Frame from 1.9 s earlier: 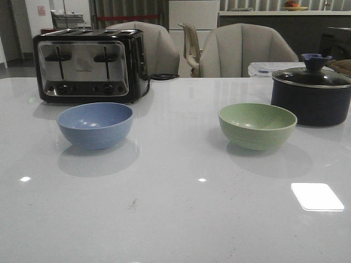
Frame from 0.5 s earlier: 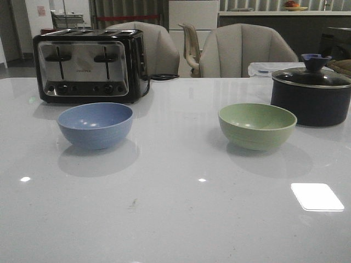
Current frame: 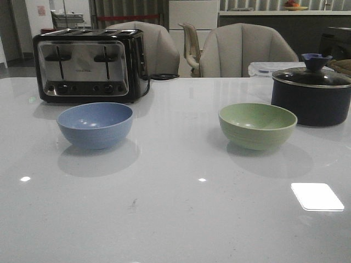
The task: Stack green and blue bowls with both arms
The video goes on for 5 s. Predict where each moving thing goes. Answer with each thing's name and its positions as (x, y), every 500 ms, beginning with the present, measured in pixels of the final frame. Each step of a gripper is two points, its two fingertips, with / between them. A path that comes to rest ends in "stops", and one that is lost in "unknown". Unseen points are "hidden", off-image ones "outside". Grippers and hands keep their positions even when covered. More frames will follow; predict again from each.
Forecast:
green bowl: (258, 127) (258, 127) (258, 127) (258, 127) (258, 127) (258, 127) (256, 127) (235, 100) (201, 135) (182, 155) (182, 155)
robot's right gripper: outside outside outside outside (318, 82)/outside (275, 124)/(302, 126) (280, 129)/(290, 130) (259, 101)/(269, 101) (208, 145)/(218, 145) (198, 114)/(224, 113) (269, 29)/(303, 26)

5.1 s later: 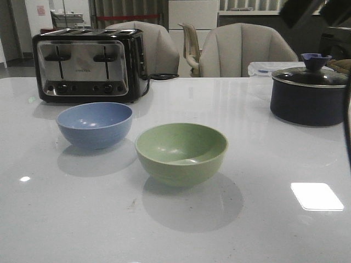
blue bowl: (95, 125) (95, 125) (95, 125) (95, 125) (95, 125) (98, 125) (108, 91) (164, 72) (182, 101) (182, 137) (182, 139)
robot's left gripper: outside outside outside/(6, 41) (27, 80)/(66, 84) (60, 122)/(87, 125) (72, 122)/(78, 123) (74, 79)/(81, 80) (141, 61)/(148, 62) (151, 92)/(157, 94) (151, 119)/(159, 122) (145, 116)/(166, 122)
robot's right gripper: (291, 29)/(326, 26) outside outside stops

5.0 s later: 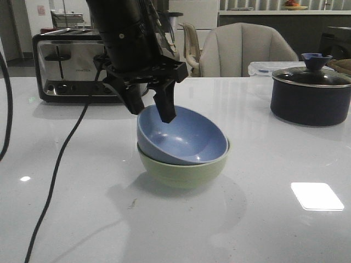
robot's left gripper: (144, 116)/(167, 122) (111, 7)/(142, 8) outside outside outside outside outside outside outside stops

